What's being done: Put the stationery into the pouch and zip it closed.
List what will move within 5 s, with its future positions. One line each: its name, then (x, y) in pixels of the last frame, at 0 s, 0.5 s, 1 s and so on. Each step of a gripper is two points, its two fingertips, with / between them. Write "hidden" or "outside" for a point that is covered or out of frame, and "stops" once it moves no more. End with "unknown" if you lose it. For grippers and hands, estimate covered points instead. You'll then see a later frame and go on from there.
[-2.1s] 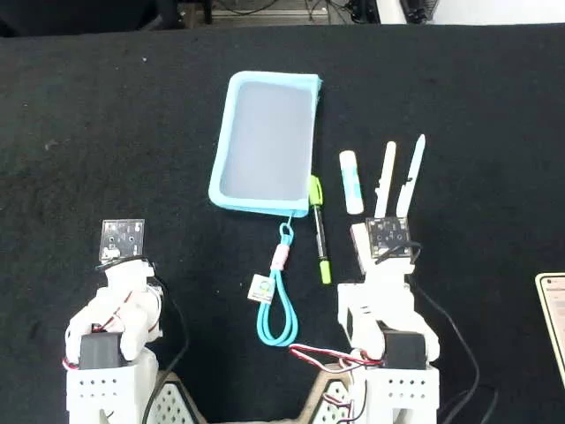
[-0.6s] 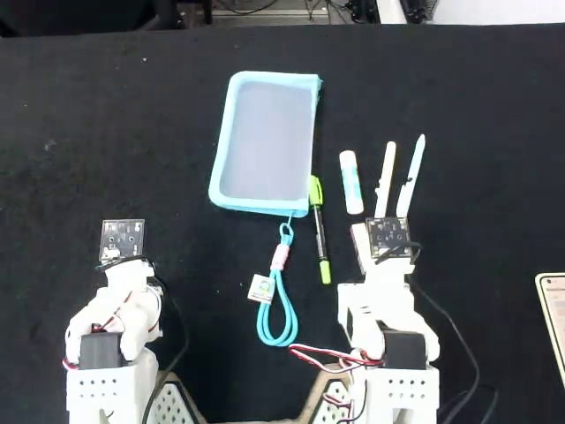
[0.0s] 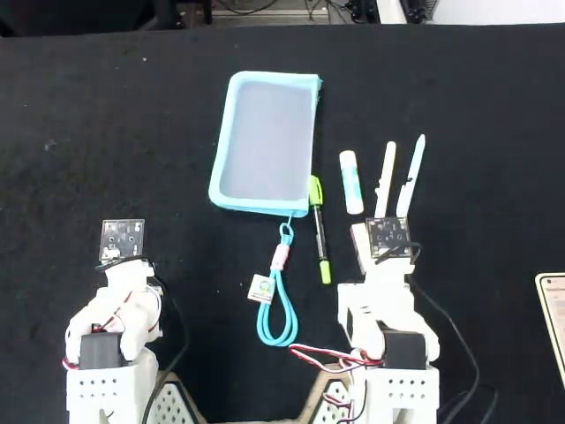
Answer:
left gripper: (139, 279)/(145, 279) (139, 279)/(145, 279) (139, 279)/(146, 279) (139, 279)/(146, 279) (136, 259)/(142, 259) (124, 208)/(130, 208) (117, 182)/(123, 182) (122, 193)/(127, 193) stops
right gripper: (374, 274)/(380, 274) (374, 274)/(380, 274) (374, 274)/(380, 274) (374, 274)/(380, 274) (374, 274)/(380, 274) (374, 274)/(380, 274) (375, 270)/(381, 270) (377, 260)/(383, 260) (358, 234)/(364, 232) (350, 215)/(359, 213) (342, 197)/(354, 194)

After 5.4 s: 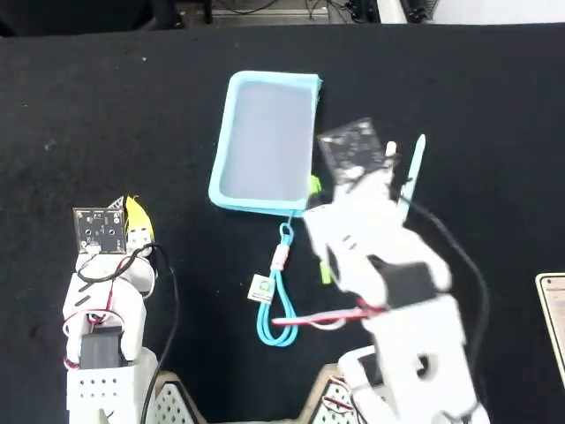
light blue mesh zipper pouch: (266, 144) (266, 144) (266, 144) (266, 144) (266, 144) (271, 172) (271, 185) (271, 185) (268, 180) (261, 169) (259, 165)
right gripper: (336, 182)/(350, 178) (308, 216)/(329, 211) (285, 244)/(313, 239) (282, 247)/(313, 246) (292, 250)/(312, 243) (312, 269)/(320, 264) (297, 277)/(308, 270) (295, 273)/(309, 263) (292, 273)/(306, 263) (287, 260)/(297, 253) (285, 249)/(294, 242)

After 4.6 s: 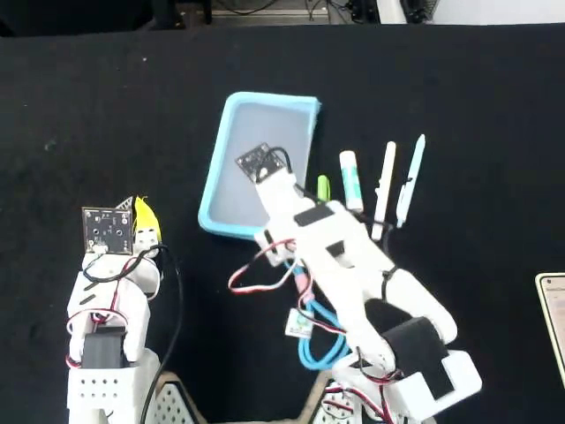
light blue mesh zipper pouch: (260, 167) (259, 164) (259, 163) (259, 166) (261, 171) (262, 175) (262, 175) (260, 185) (257, 198) (250, 189) (243, 174)
left gripper: (132, 196)/(137, 196) (132, 196)/(137, 196) (132, 196)/(137, 196) (133, 196)/(139, 196) (133, 196)/(139, 196) (134, 196)/(139, 196) (135, 196)/(140, 196) (146, 195)/(163, 194) (161, 193)/(190, 192) (169, 197)/(200, 199) (176, 202)/(205, 209)
right gripper: (286, 258)/(296, 251) (284, 247)/(294, 240) (276, 271)/(288, 261) (289, 271)/(298, 263) (291, 276)/(300, 269) (293, 280)/(301, 273) (291, 279)/(297, 274) (274, 281)/(279, 276) (253, 283)/(258, 278) (235, 262)/(240, 257) (218, 235)/(223, 229)

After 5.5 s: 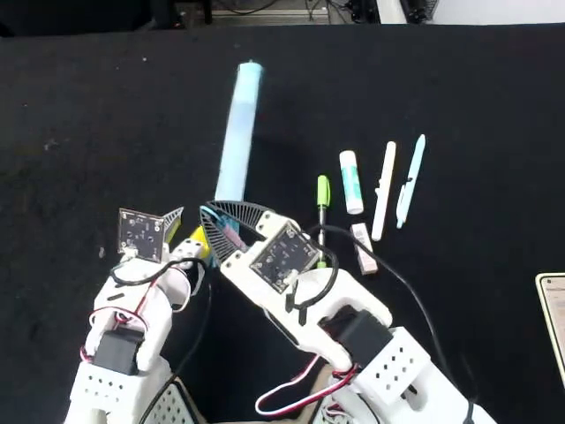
light blue mesh zipper pouch: (236, 159) (258, 171) (263, 183) (263, 183) (263, 183) (264, 180) (266, 177) (268, 187) stops
left gripper: (183, 208)/(210, 218) (185, 210)/(215, 216) (162, 206)/(192, 208) stops
right gripper: (200, 208)/(206, 202) (249, 229)/(253, 224) (267, 269)/(288, 253) (266, 277)/(287, 260) (264, 285)/(286, 267) (266, 289)/(286, 275) (288, 280)/(302, 270) (311, 289)/(324, 278) (305, 293)/(322, 279) (303, 288)/(320, 274) (319, 280)/(328, 272)

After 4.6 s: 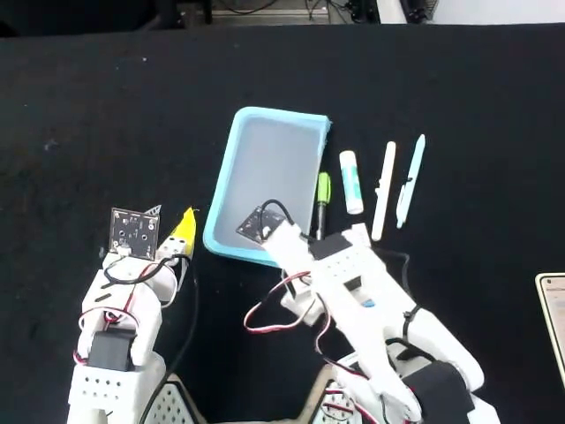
light blue mesh zipper pouch: (268, 187) (270, 190) (272, 188) (272, 183) (273, 179) (270, 178) (270, 178) (262, 152) (231, 147) (217, 160) (215, 163)
left gripper: (161, 206)/(192, 208) (161, 206)/(192, 208) (162, 203)/(194, 205) (165, 200)/(196, 202) (167, 196)/(199, 200) (140, 194)/(173, 193) (175, 185)/(207, 187) (201, 219)/(230, 228) (197, 218)/(225, 226) (180, 215)/(207, 223) (181, 222)/(207, 234)
right gripper: (303, 286)/(320, 272) (324, 279)/(331, 272) (329, 266)/(335, 260) (330, 251)/(336, 246) (331, 237)/(336, 231) (322, 211)/(328, 206) (322, 210)/(328, 205) (291, 184)/(296, 179) (235, 215)/(239, 210) (222, 243)/(227, 239) (230, 245)/(234, 240)

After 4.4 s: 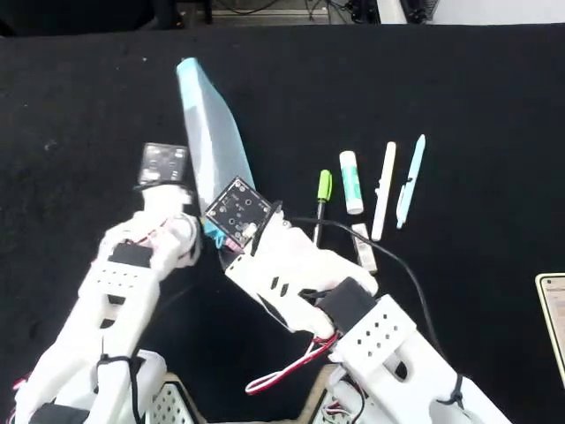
light blue mesh zipper pouch: (218, 159) (215, 163) (212, 166) (209, 170) (214, 177) (218, 184) (218, 184) (219, 184) (219, 184) (218, 184) (226, 183)
left gripper: (180, 214)/(207, 221) (181, 221)/(207, 231) (182, 228)/(207, 242) (183, 235)/(207, 253) (194, 237)/(217, 255) (204, 239)/(227, 256) (211, 236)/(239, 250) (211, 237)/(240, 250) (212, 239)/(240, 253) (212, 241)/(241, 255) (207, 239)/(235, 253)
right gripper: (221, 243)/(225, 238) (228, 244)/(233, 240) (236, 246)/(240, 241) (244, 247)/(248, 243) stops

